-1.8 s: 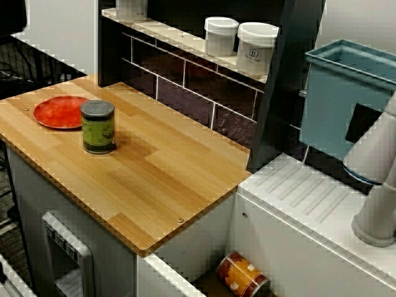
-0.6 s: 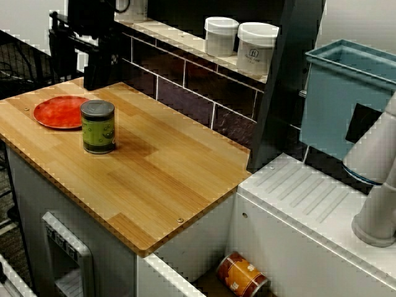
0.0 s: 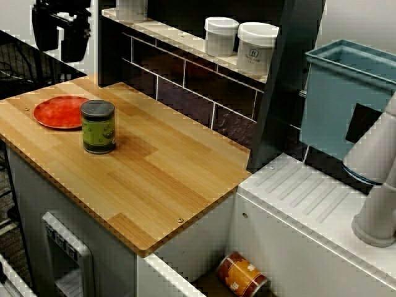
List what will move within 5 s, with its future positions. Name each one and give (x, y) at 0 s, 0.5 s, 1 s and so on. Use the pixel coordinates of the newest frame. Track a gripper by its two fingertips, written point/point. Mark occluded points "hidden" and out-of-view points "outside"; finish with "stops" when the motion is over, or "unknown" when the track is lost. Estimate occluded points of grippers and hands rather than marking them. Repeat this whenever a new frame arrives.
black robot gripper: (47, 50)/(73, 61) (29, 48)/(56, 59) (31, 64)/(59, 74) (33, 63)/(62, 74) (38, 68)/(66, 80) (44, 79)/(69, 91) (39, 77)/(61, 91) (42, 80)/(63, 95) (46, 89)/(68, 105) (52, 100)/(72, 117) (61, 100)/(82, 115)

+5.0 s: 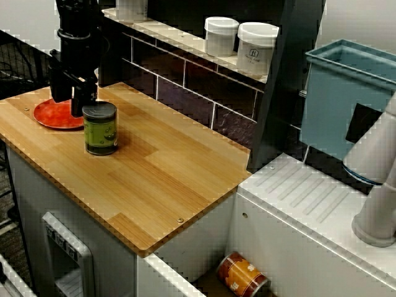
green-labelled can: (100, 128) (105, 134) (111, 137) (120, 145) (131, 155) (143, 167) (152, 175) (154, 178) stops
black robot gripper: (61, 100)/(82, 115) (68, 105)/(89, 120) (74, 106)/(95, 120) (79, 116)/(101, 130) (87, 127)/(109, 140) (97, 138)/(122, 153) (100, 137)/(123, 152) (89, 115)/(107, 133) (91, 102)/(94, 120) (122, 115)/(115, 135) (152, 127)/(136, 151)

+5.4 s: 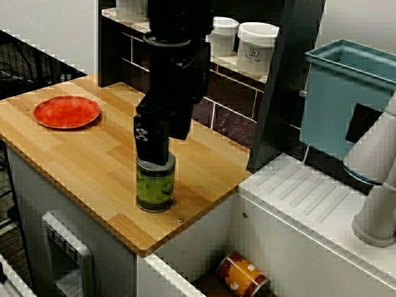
green-labelled can: (155, 180) (155, 180) (155, 180) (150, 178) (141, 176) (129, 172) (113, 166) (101, 156) (91, 143) (83, 131) (81, 128)
black robot gripper: (177, 137)/(153, 163) (184, 154)/(161, 178) (191, 170)/(168, 194) (186, 181)/(161, 202) (173, 188)/(145, 205) (159, 182)/(129, 197) (144, 173)/(112, 187) (130, 161)/(98, 174) (118, 143)/(88, 155) (108, 119)/(81, 131) (99, 99)/(74, 111)

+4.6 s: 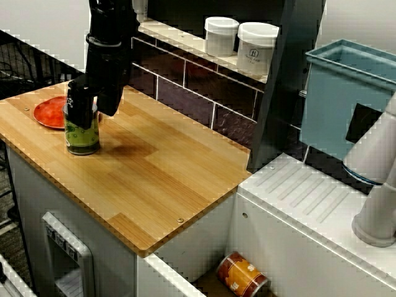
green-labelled can: (82, 128) (81, 128) (81, 127) (81, 127) (81, 127) (81, 127) (85, 130) (94, 138) (104, 148) (122, 162) (137, 174)
black robot gripper: (106, 114)/(79, 126) (97, 95)/(72, 107) (87, 75)/(66, 87) (41, 74)/(51, 87) (22, 79)/(41, 92) (26, 92)/(48, 105) (36, 105)/(59, 119) (49, 113)/(72, 127) (57, 117)/(81, 131) (67, 134)/(96, 148) (74, 144)/(107, 159)

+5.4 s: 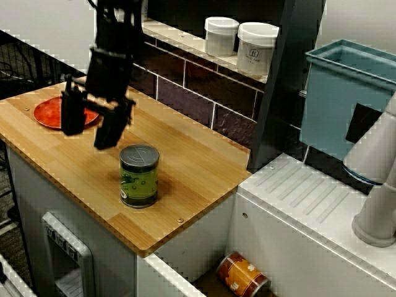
black robot gripper: (72, 134)/(105, 148) (76, 118)/(94, 137) (88, 110)/(92, 132) (108, 113)/(100, 135) (109, 113)/(103, 136) (107, 110)/(102, 132) (131, 130)/(120, 155) (154, 150)/(137, 174) (167, 165)/(147, 188) (170, 170)/(147, 195) (176, 173)/(152, 200)

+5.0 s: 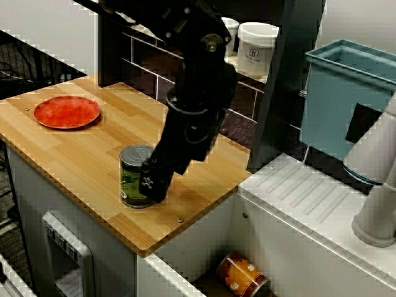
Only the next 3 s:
green-labelled can: (139, 176) (138, 175) (130, 171) (123, 167) (115, 163) (89, 153) (70, 141)
black robot gripper: (176, 173)/(152, 200) (181, 175)/(156, 199) (168, 167)/(143, 189) (155, 159)/(129, 179) (142, 151)/(116, 169) (115, 139)/(87, 157) (96, 124)/(68, 140)

